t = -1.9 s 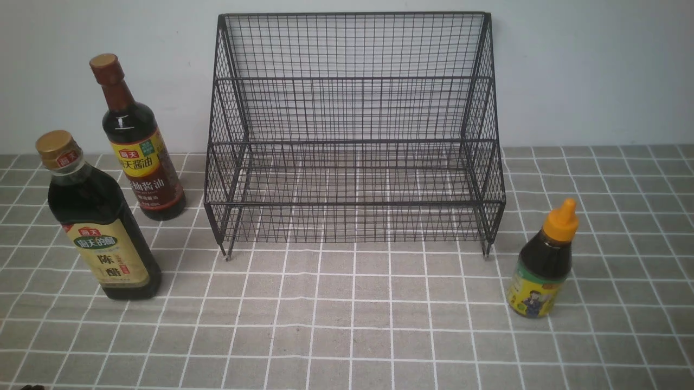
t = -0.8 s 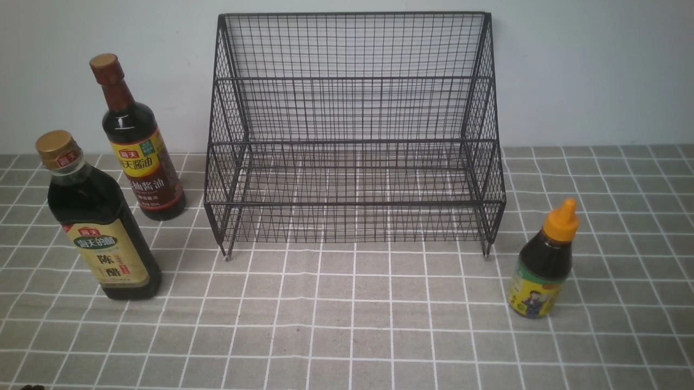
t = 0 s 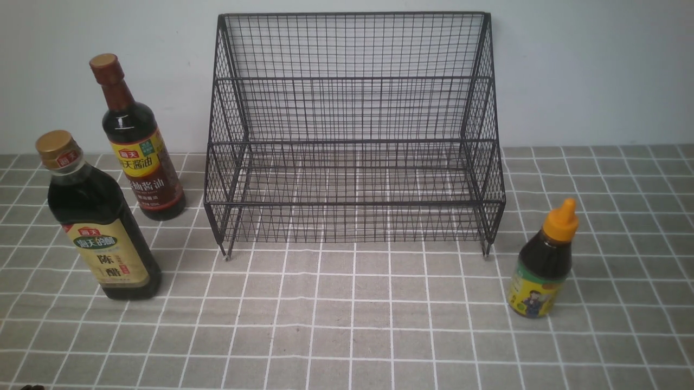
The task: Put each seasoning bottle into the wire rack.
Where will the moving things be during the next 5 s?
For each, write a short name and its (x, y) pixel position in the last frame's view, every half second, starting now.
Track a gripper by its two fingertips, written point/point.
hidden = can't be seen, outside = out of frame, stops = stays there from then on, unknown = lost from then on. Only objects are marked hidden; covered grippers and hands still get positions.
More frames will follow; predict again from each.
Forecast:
small sauce bottle with orange cap: (543, 262) (543, 262) (554, 249) (572, 227) (527, 161) (468, 146) (450, 168) (448, 175) stops
right gripper: outside (586, 168)/(592, 197) (583, 166)/(594, 194) (578, 164)/(597, 189) (529, 104)/(550, 124) (463, 88)/(483, 108) (444, 68)/(457, 99) outside outside outside outside

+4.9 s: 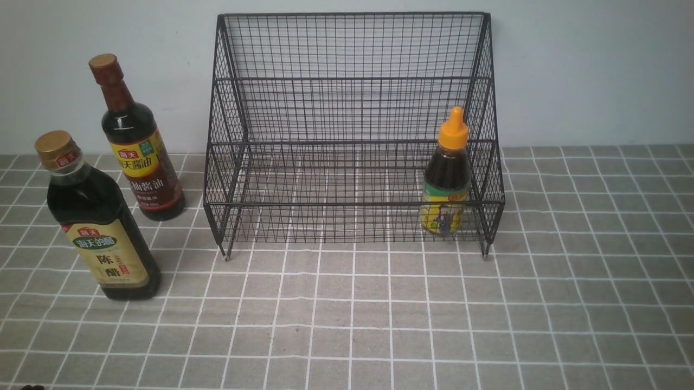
left gripper: (28, 387)/(40, 387) (28, 387)/(40, 387) (28, 387)/(40, 387) (26, 387)/(39, 387) outside outside (0, 63)/(22, 108) (18, 97)/(59, 123) (41, 113)/(88, 131) (25, 99)/(76, 120) (49, 107)/(98, 129)

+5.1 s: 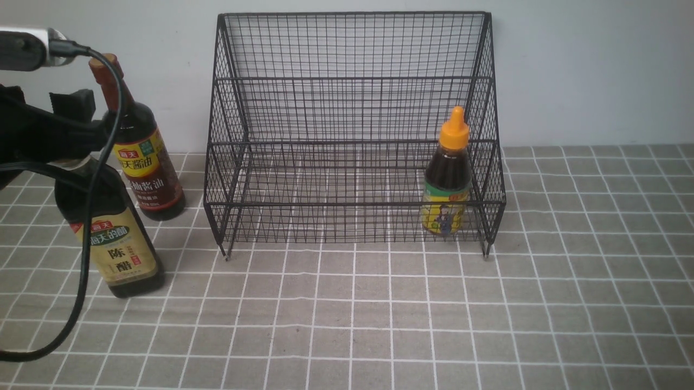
vinegar bottle with beige label: (105, 217) (105, 217) (104, 218) (115, 143) (166, 97) (231, 110) (258, 143) (262, 151) stops
left gripper: (56, 110)/(105, 132) (63, 146)/(124, 158) (68, 152)/(106, 158) (74, 65)/(113, 69) (129, 13)/(168, 15) (206, 32)/(245, 36) (238, 77)/(277, 82) (157, 37)/(201, 44) (93, 10)/(140, 18) (98, 42)/(147, 50) (106, 76)/(162, 83)

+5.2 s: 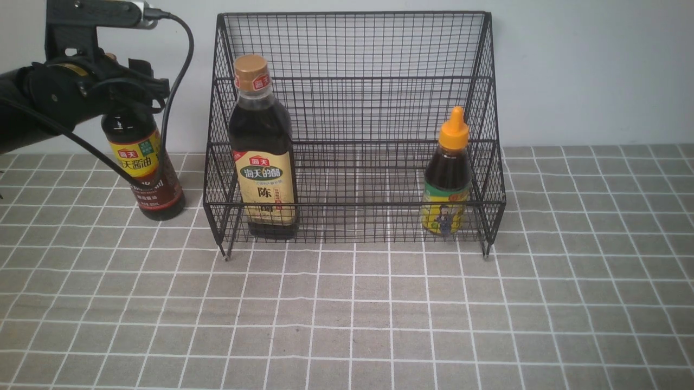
soy sauce bottle with yellow and red label: (138, 145) (134, 144) (106, 72) (149, 14) (196, 13) (234, 43) (263, 91) (274, 108) stops
left gripper: (108, 82)/(165, 89) (108, 80)/(146, 84) outside outside outside outside (255, 32)/(288, 37) (255, 37)/(292, 41) (253, 38)/(295, 41) (236, 4)/(280, 13) outside

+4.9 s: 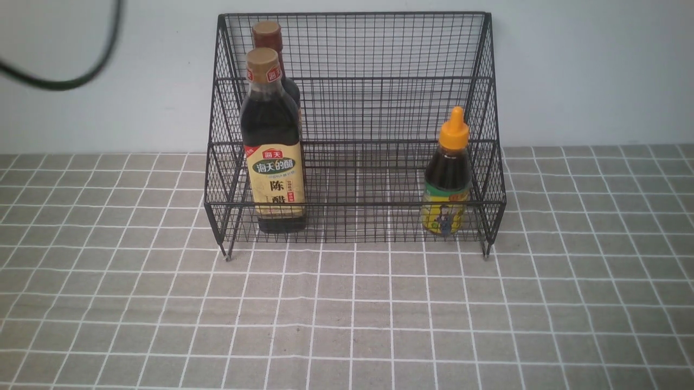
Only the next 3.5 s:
left gripper: outside (11, 32)/(39, 48) (0, 184)/(11, 195) outside outside (33, 387)/(47, 387) stops

